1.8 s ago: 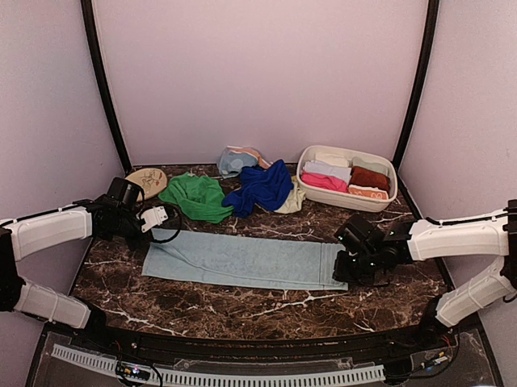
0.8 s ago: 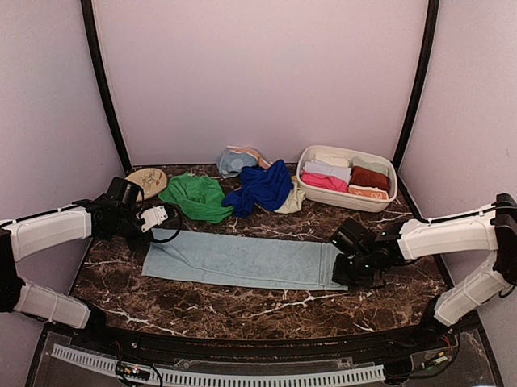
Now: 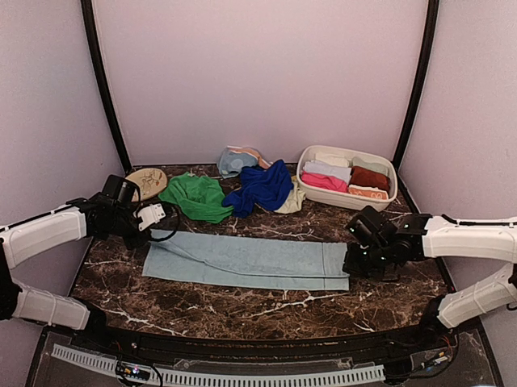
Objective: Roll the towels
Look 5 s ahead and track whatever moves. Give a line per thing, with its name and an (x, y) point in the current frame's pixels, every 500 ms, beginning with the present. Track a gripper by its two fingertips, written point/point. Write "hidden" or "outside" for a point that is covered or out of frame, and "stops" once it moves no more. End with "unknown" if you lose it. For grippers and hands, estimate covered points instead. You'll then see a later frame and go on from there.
light blue towel: (244, 261) (246, 265) (249, 268) stops
robot's left gripper: (149, 231)/(149, 232) (147, 245)/(147, 246) (141, 263)/(146, 280) (142, 244)/(147, 266) (156, 242)/(163, 261) (152, 246)/(160, 266) (155, 230)/(165, 248) (145, 226)/(156, 243) (148, 230)/(159, 255) (147, 253)/(156, 277) (145, 250)/(154, 277)
robot's right gripper: (350, 269)/(350, 269) (355, 278)/(355, 278) (351, 282)/(356, 283) (353, 269)/(366, 272) (329, 248)/(338, 251) (331, 252)/(338, 255) (335, 253)/(343, 256) (336, 253)/(345, 257) (341, 247)/(354, 251) (345, 249)/(364, 253) (342, 253)/(360, 257)

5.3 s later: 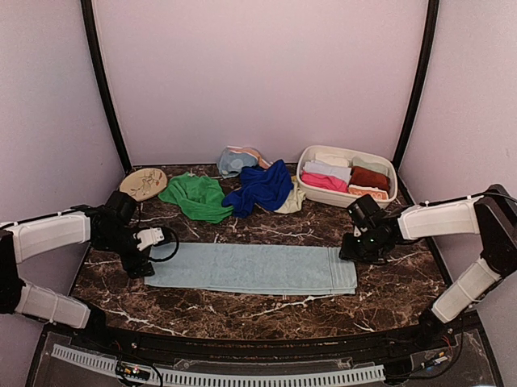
light blue towel: (252, 268) (252, 268) (255, 268) (255, 268) (255, 268) (264, 267) (305, 257) (292, 258) (274, 258) (267, 259) (261, 260)
robot's left gripper: (144, 248)/(153, 273) (142, 252)/(151, 278) (145, 251)/(153, 277) (145, 245)/(153, 271) (145, 250)/(152, 275) (150, 246)/(157, 273) (152, 241)/(159, 267) (149, 240)/(157, 266) stops
robot's right gripper: (339, 255)/(352, 258) (344, 257)/(345, 257) (345, 255)/(361, 257) (343, 251)/(358, 253) (338, 256)/(346, 257) (362, 249)/(362, 249) (392, 224)/(392, 224) (327, 221)/(328, 221) (278, 228)/(278, 228) (254, 226)/(254, 226) (232, 233)/(232, 233)

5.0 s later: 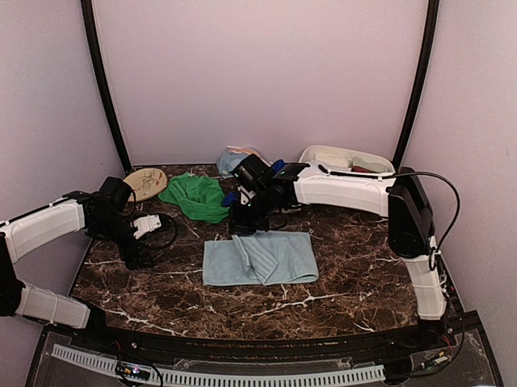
robot's left gripper: (146, 239)/(154, 265) (146, 241)/(154, 267) (146, 240)/(154, 267) (168, 222)/(177, 243) (206, 216)/(214, 236) (221, 225)/(227, 244) (225, 234)/(227, 249) (227, 234)/(228, 249) (229, 240)/(230, 245) (216, 230)/(218, 234) (211, 230)/(214, 237)
robot's right gripper: (231, 234)/(231, 234) (220, 241)/(222, 241) (202, 237)/(215, 243) (256, 232)/(272, 239) (256, 262)/(270, 266) (254, 262)/(268, 266) (260, 265)/(274, 269) (259, 266)/(271, 271) (254, 261)/(265, 267) (236, 255)/(245, 261) (225, 257)/(236, 262)

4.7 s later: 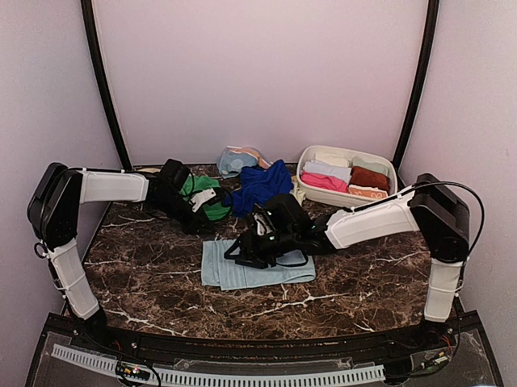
light blue towel: (258, 261) (258, 261) (258, 261) (258, 261) (258, 261) (258, 261) (255, 257) (247, 255) (236, 253) stops
robot's left gripper: (213, 229)/(215, 233) (209, 230)/(213, 237) (217, 247)/(220, 253) (218, 250)/(221, 253) (219, 249)/(225, 251) (221, 250)/(221, 250) (216, 239)/(217, 239) (206, 238)/(207, 238) (197, 240)/(197, 240) (184, 231)/(194, 235) (184, 218)/(196, 227)
robot's right gripper: (225, 257)/(235, 262) (243, 249)/(253, 254) (280, 229)/(291, 233) (281, 231)/(293, 235) (283, 232)/(295, 236) (284, 232)/(295, 235) (283, 239)/(295, 242) (281, 246)/(294, 248) (278, 249)/(290, 251) (262, 233)/(274, 235) (267, 249)/(276, 250)

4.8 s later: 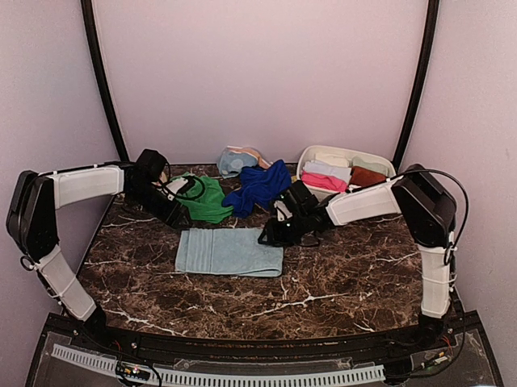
light blue towel: (230, 252) (240, 261) (250, 271) (258, 266) (272, 263) stops
robot's left gripper: (179, 219)/(192, 226) (193, 225)/(203, 236) (170, 208)/(180, 218) (163, 212)/(172, 227) (202, 234)/(202, 256) (239, 257)/(234, 281) (260, 275)/(259, 295) (244, 270)/(242, 297) (236, 263)/(229, 295) (226, 262)/(223, 289) (221, 267)/(218, 294)
robot's right gripper: (259, 243)/(269, 244) (277, 279)/(288, 279) (216, 245)/(225, 243) (226, 249)/(234, 249) (250, 233)/(258, 237) (259, 201)/(266, 210) (260, 223)/(267, 227) (269, 224)/(279, 228) (284, 242)/(296, 237) (277, 316)/(281, 303) (280, 311)/(283, 301)

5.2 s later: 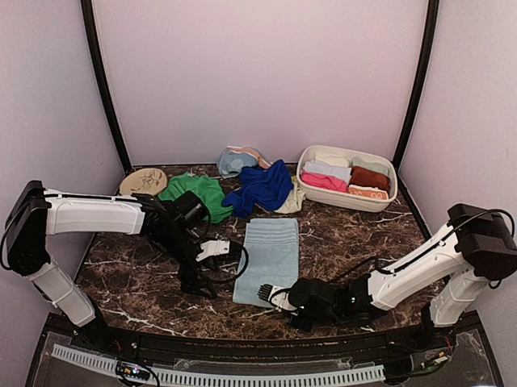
robot's left gripper: (218, 271)/(215, 298) (231, 272)/(225, 299) (244, 286)/(237, 308) (244, 292)/(243, 295) (243, 295)/(242, 296) (240, 298)/(240, 299) (236, 288)/(233, 302) (235, 267)/(229, 290) (248, 280)/(241, 298) (251, 269)/(244, 293) (250, 283)/(243, 300)
robot's right gripper: (280, 308)/(283, 301) (276, 298)/(276, 298) (272, 303)/(272, 303) (273, 298)/(274, 298) (275, 294)/(281, 281) (268, 312)/(272, 300) (270, 296)/(270, 295) (275, 295)/(275, 295) stops

